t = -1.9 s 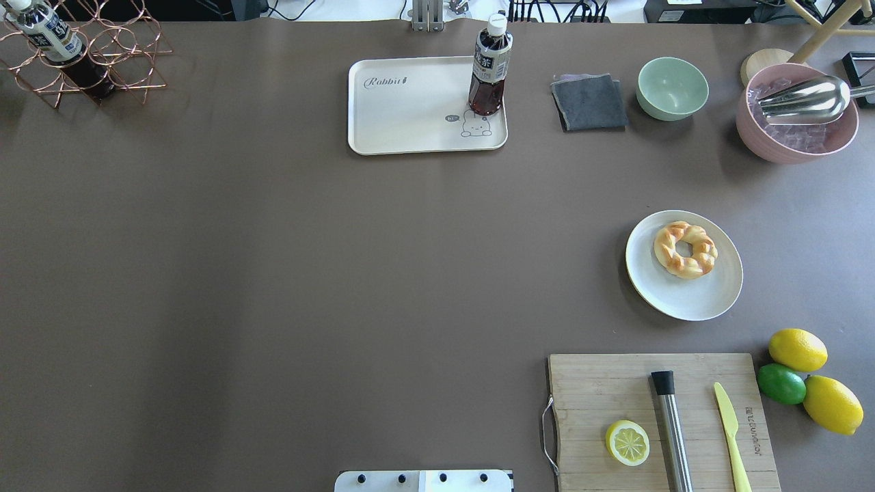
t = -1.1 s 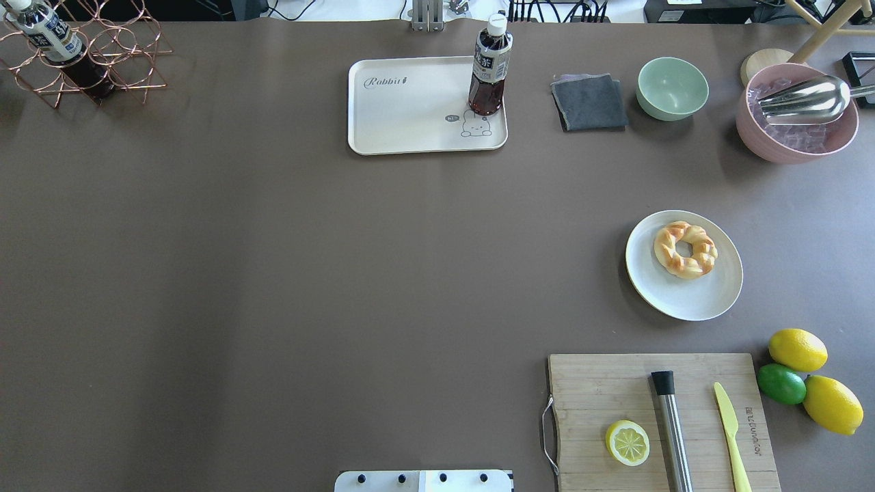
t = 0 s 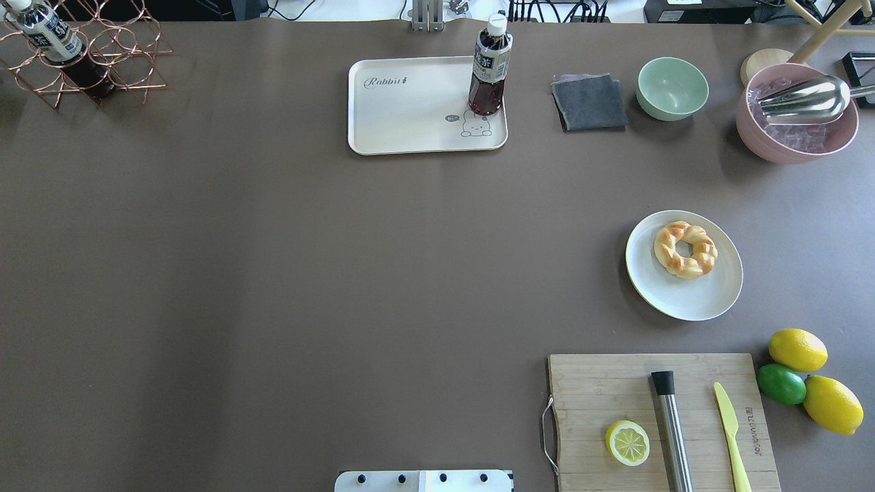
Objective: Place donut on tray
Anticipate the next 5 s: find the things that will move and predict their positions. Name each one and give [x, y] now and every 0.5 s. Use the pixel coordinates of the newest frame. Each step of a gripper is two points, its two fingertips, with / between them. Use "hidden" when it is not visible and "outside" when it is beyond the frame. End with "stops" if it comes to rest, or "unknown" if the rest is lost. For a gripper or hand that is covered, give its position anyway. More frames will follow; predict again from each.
white round plate: [684, 265] [684, 265] [684, 265] [684, 265] [684, 265] [684, 265] [677, 264] [673, 263] [657, 254] [620, 233] [571, 217]
golden twisted donut: [685, 250] [685, 250] [685, 250] [685, 250] [685, 250] [685, 250] [678, 252] [672, 256] [655, 249] [619, 228] [572, 213]
robot's left gripper: outside outside outside outside outside outside outside outside outside outside [19, 190]/[74, 182]
robot's right gripper: outside outside [838, 225]/outside [752, 234]/[796, 237] [725, 247]/[764, 249] [715, 258]/[741, 259] [721, 259]/[727, 259] [723, 259]/[724, 259] [706, 248]/[707, 248] [673, 226]/[674, 226] [622, 219]/[624, 219]

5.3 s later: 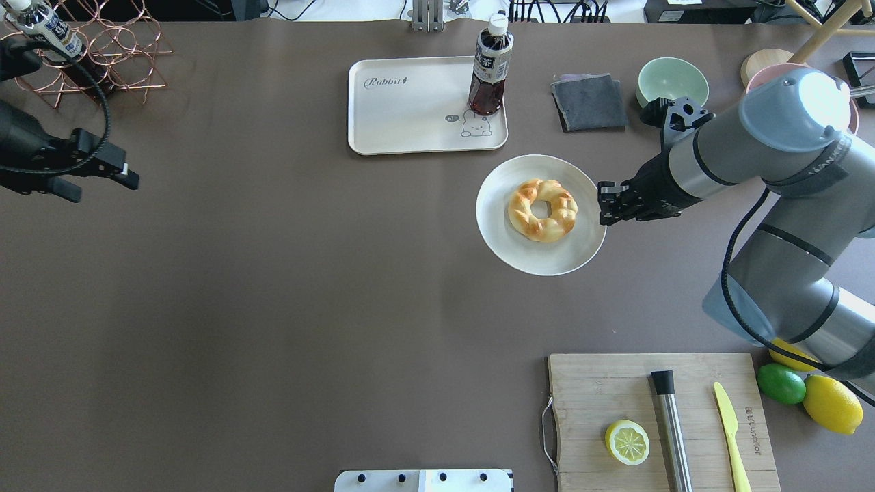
white round plate: [541, 215] [487, 217] [458, 233] [436, 244] [419, 249] [406, 254] [405, 255] [405, 238] [389, 186] [393, 145] [398, 105]
golden twisted donut: [543, 210] [490, 211] [462, 227] [440, 238] [425, 243] [412, 248] [411, 247] [412, 230] [396, 171] [397, 131] [399, 94]
robot's left gripper: [108, 199]/[163, 186] [225, 228]/[281, 209] [273, 238]/[327, 218] [292, 242]/[341, 224] [310, 254]/[355, 239] [335, 252]/[340, 250] [336, 252]/[339, 251] [332, 243]/[334, 242] [326, 188]/[328, 187] [342, 138]/[344, 137] [346, 117]/[348, 116]
robot's right gripper: [591, 220]/[592, 220] [550, 221]/[551, 222] [518, 244]/[519, 244] [495, 259]/[497, 259] [480, 262]/[482, 262] [478, 263]/[480, 263] [473, 257]/[475, 258] [497, 221]/[537, 234] [590, 213]/[650, 221] [711, 208]/[769, 201] [793, 194]/[848, 180]

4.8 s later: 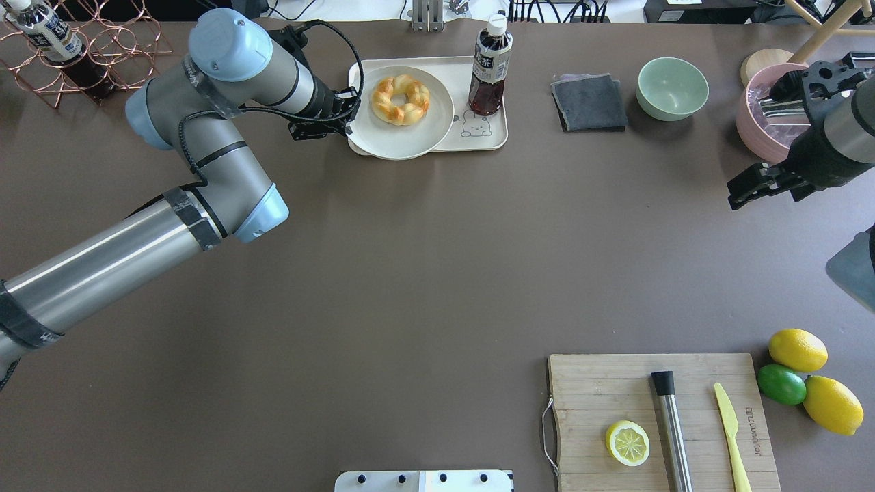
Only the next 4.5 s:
white round plate: [399, 112] [397, 98] [398, 92] [406, 100] stops
golden twisted donut: [401, 100] [397, 87] [399, 80] [407, 88] stops
robot's left gripper: [347, 126]/[349, 125] [348, 112]/[349, 111] [355, 114]/[357, 113] [356, 120]/[361, 118] [322, 110]/[351, 95] [169, 102]/[208, 98] outside outside outside outside
robot's right gripper: [759, 198]/[816, 187] [820, 197]/[874, 181] [835, 203]/outside [838, 205]/outside [848, 198]/outside [864, 189]/outside outside outside outside outside

